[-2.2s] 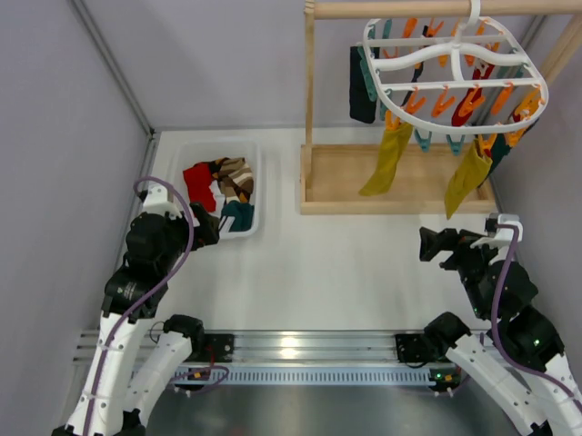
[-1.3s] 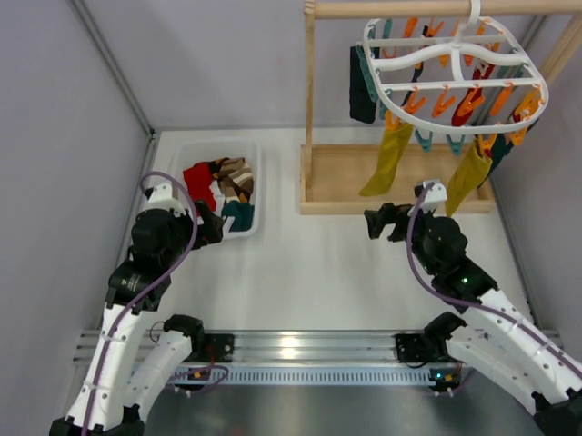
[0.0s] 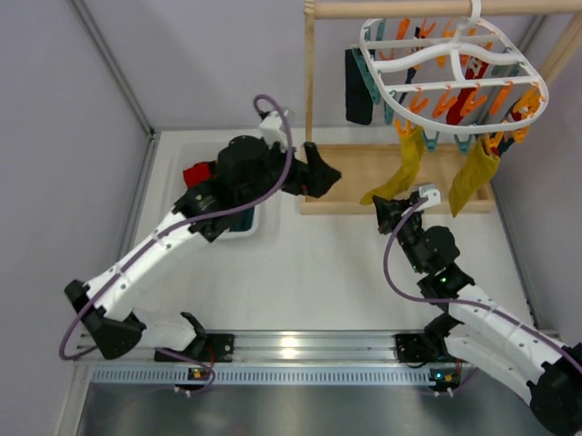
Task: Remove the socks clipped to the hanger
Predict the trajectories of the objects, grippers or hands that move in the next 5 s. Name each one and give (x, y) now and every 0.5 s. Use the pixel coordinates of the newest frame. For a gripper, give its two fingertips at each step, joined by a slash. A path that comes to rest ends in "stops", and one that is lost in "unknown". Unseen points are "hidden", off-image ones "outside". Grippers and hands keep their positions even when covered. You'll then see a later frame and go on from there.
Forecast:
mustard yellow sock: (401, 169) (397, 178) (394, 188) (394, 201) (393, 214) (386, 231) (317, 202) (263, 182) (244, 182) (230, 183) (230, 183)
mustard yellow sock: (472, 176) (476, 175) (479, 173) (481, 172) (483, 171) (483, 172) (483, 173) (483, 173) (482, 173) (483, 172) (487, 169)
dark green sock: (501, 141) (501, 140) (501, 139) (502, 137) (500, 136) (485, 135) (487, 136) (489, 136) stops
red sock: (465, 92) (463, 91) (462, 90) (467, 89) (467, 87) (445, 83) (447, 85) (451, 87) (454, 88) stops
robot's left gripper: (307, 167)/(336, 173) (383, 139)/(416, 149) (392, 128)/(423, 138) (403, 126)/(420, 132) (408, 124)/(420, 129) (320, 163)/(357, 171) (193, 215)/(231, 212) (176, 231)/(214, 225) (172, 233)/(208, 226) (174, 233)/(211, 226) (182, 233)/(219, 228)
robot's right gripper: (375, 195)/(376, 195) (376, 208)/(377, 207) (373, 210)/(374, 210) (371, 213)/(371, 213) (372, 219)/(372, 219) (375, 230)/(376, 230) (340, 215)/(341, 215) (220, 158)/(222, 156) (220, 187)/(245, 168) (332, 210)/(364, 199) (414, 199)/(452, 208)

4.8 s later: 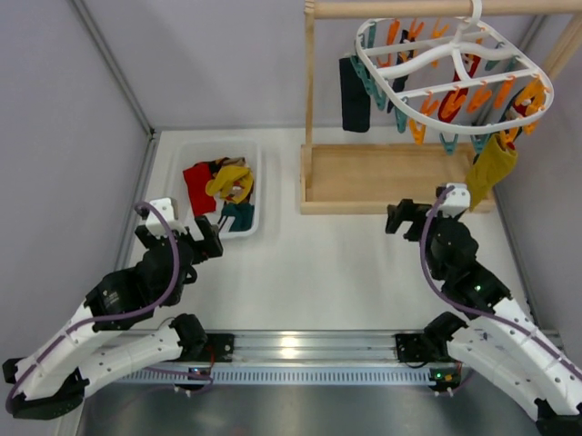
mustard yellow sock: (488, 170) (486, 167) (486, 164) (473, 163) (452, 170) (480, 183) (476, 169) (488, 166) (482, 164) (482, 160) (437, 169)
dark green sock: (495, 136) (490, 136) (493, 136) (496, 136) (497, 146) (500, 146) (499, 145) (494, 141) (494, 138) (494, 138) (481, 151)
robot's left gripper: (179, 233)/(216, 227) (185, 233)/(222, 229) (189, 234)/(226, 231) (191, 233)/(228, 231) (193, 233)/(230, 231) (247, 197)/(284, 199) (206, 205)/(244, 207) (199, 216)/(237, 218) (207, 223)/(244, 227) (212, 225)/(249, 231) (248, 195)/(282, 201)
robot's right gripper: (389, 205)/(425, 207) (441, 192)/(479, 207) (455, 186)/(478, 196) (450, 184)/(450, 184) (397, 192)/(397, 192) (377, 200)/(378, 200) (404, 204)/(438, 211) (440, 205)/(477, 220) (448, 198)/(484, 214) (460, 190)/(461, 190) (399, 197)/(399, 197)

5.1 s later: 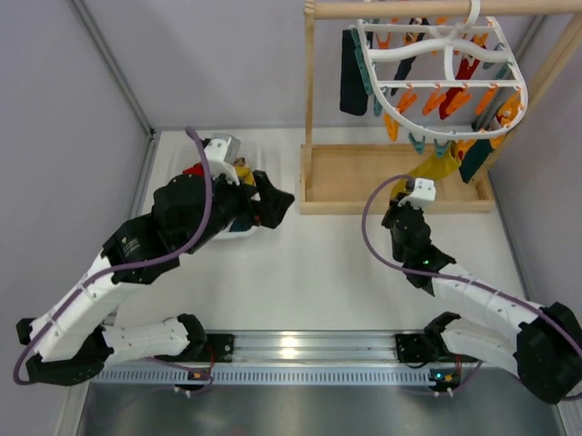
mustard yellow sock: (429, 171) (399, 164) (383, 171) (375, 171) (370, 174) (370, 183) (346, 231) (343, 247) (302, 215) (225, 165) (209, 191)
dark green sock: (478, 154) (492, 169) (468, 180) (470, 180) (467, 178) (461, 181) (458, 171) (471, 176) (470, 168) (473, 174) (467, 173)
red sock: (459, 86) (502, 107) (506, 120) (499, 119) (499, 119) (505, 120) (497, 131) (481, 127) stops
robot's left gripper: (258, 189)/(293, 196) (338, 143)/(376, 159) (383, 136)/(415, 157) (380, 124)/(409, 139) (387, 125)/(410, 136) (396, 124)/(404, 128) (368, 138)/(398, 153) (255, 182)/(293, 187) (204, 224)/(240, 230) (176, 230)/(213, 228) (167, 231)/(203, 227)
robot's right gripper: (393, 199)/(394, 199) (355, 189)/(356, 189) (350, 195)/(351, 195) (344, 201)/(345, 201) (342, 203)/(343, 203) (338, 205)/(339, 205) (342, 226)/(343, 226) (343, 245)/(344, 244) (299, 199)/(300, 198) (212, 148)/(214, 146) (218, 194)/(234, 174)

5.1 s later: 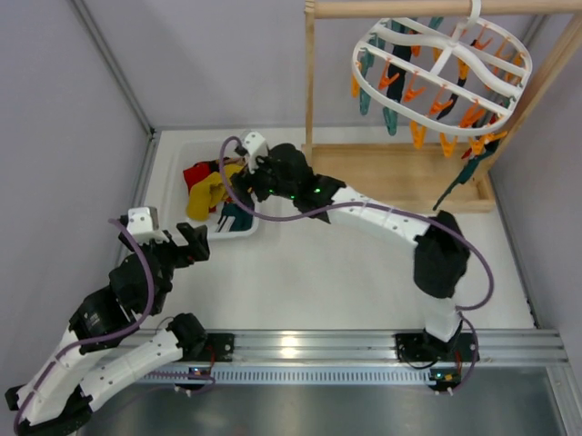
dark green sock: (467, 173) (472, 172) (473, 165) (472, 158) (455, 165) (413, 170) (378, 167) (369, 159) (377, 159) (385, 152) (383, 163)
white oval clip hanger: (442, 75) (441, 75) (441, 75) (442, 75) (443, 74) (442, 71) (450, 64) (451, 67) (448, 66) (443, 65) (441, 64)
red sock: (483, 130) (482, 130) (483, 129) (489, 127) (493, 130) (485, 143) (482, 164) (446, 168) (469, 173) (472, 156) (472, 159)
robot's left gripper: (168, 231)/(205, 227) (177, 230)/(214, 226) (187, 230)/(224, 228) (186, 230)/(223, 229) (201, 218)/(237, 218) (270, 151)/(307, 157) (347, 138)/(383, 163) (361, 130)/(398, 155) (314, 129)/(356, 146) (297, 153)/(336, 171) (282, 164)/(321, 182)
robot's right gripper: (230, 193)/(248, 173) (357, 199)/(392, 190) (449, 183)/(485, 200) (454, 177)/(458, 178) (421, 180)/(422, 180) (373, 191)/(374, 191) (333, 193)/(334, 193) (336, 200)/(341, 199) (376, 198)/(415, 193) (398, 194)/(435, 191) (380, 193)/(407, 182)

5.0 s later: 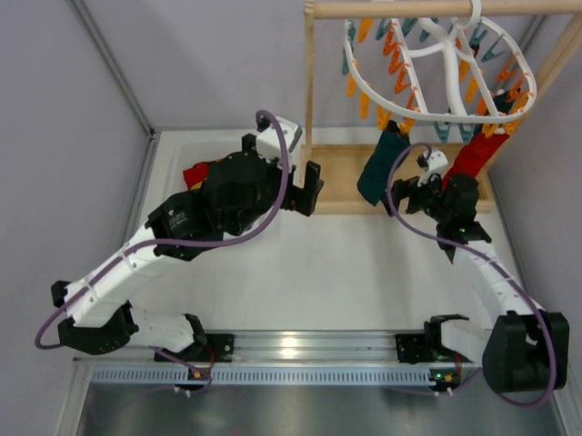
dark green sock: (383, 164) (382, 165) (385, 160) (390, 154) (378, 164) (361, 161) (348, 154) hidden (328, 140) (328, 143) (317, 157)
red sock: (472, 159) (473, 162) (473, 164) (475, 164) (471, 165) (472, 167) (468, 166) (459, 170) stops
robot's left gripper: (283, 164)/(321, 182) (284, 171)/(322, 189) (283, 173)/(321, 192) (283, 176)/(320, 195) (282, 178)/(319, 197) (282, 146)/(324, 157) (315, 108)/(361, 120) (346, 106)/(386, 127) (354, 105)/(386, 126) (359, 99)/(380, 112) (366, 100)/(373, 104)
robot's right gripper: (379, 193)/(406, 182) (378, 191)/(404, 175) (379, 192)/(405, 178) (383, 188)/(411, 178) (367, 188)/(385, 177) (349, 185)/(350, 184) (317, 179)/(318, 178) (307, 175)/(308, 175) (302, 173)/(303, 173) (303, 175)/(304, 175) (307, 182)/(308, 182)

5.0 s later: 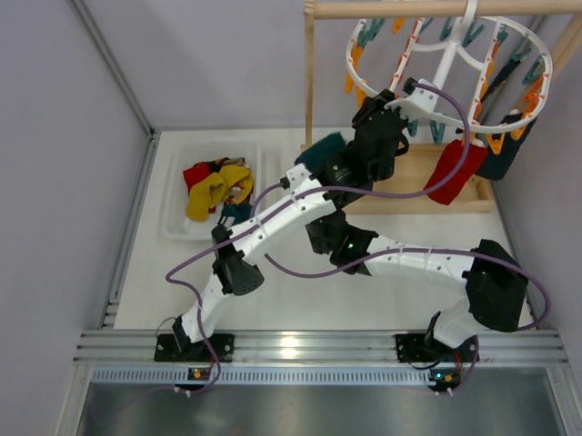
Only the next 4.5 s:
dark green sock: (317, 157) hidden hidden (266, 220) (208, 205) hidden hidden (201, 215) stops
red sock: (456, 172) (457, 169) (456, 170) (463, 168) (466, 166) (469, 166) (465, 167) (465, 166) (467, 165) (464, 161)
robot's left gripper: (366, 99)/(373, 103) (362, 110)/(377, 119) (315, 102)/(356, 115) (203, 143)/(249, 139) (150, 168)/(197, 154) (191, 165)/(236, 159) (265, 182)/(304, 191) (258, 215)/(293, 229) (253, 234)/(285, 251) (256, 237)/(287, 255)
robot's right gripper: (307, 182)/(307, 182) (311, 197)/(312, 196) (322, 222)/(322, 221) (274, 210)/(275, 209) (200, 206)/(205, 200) (260, 214)/(278, 198) (364, 218)/(391, 209) (425, 211)/(458, 223) (444, 190)/(478, 204) (441, 175)/(472, 179)

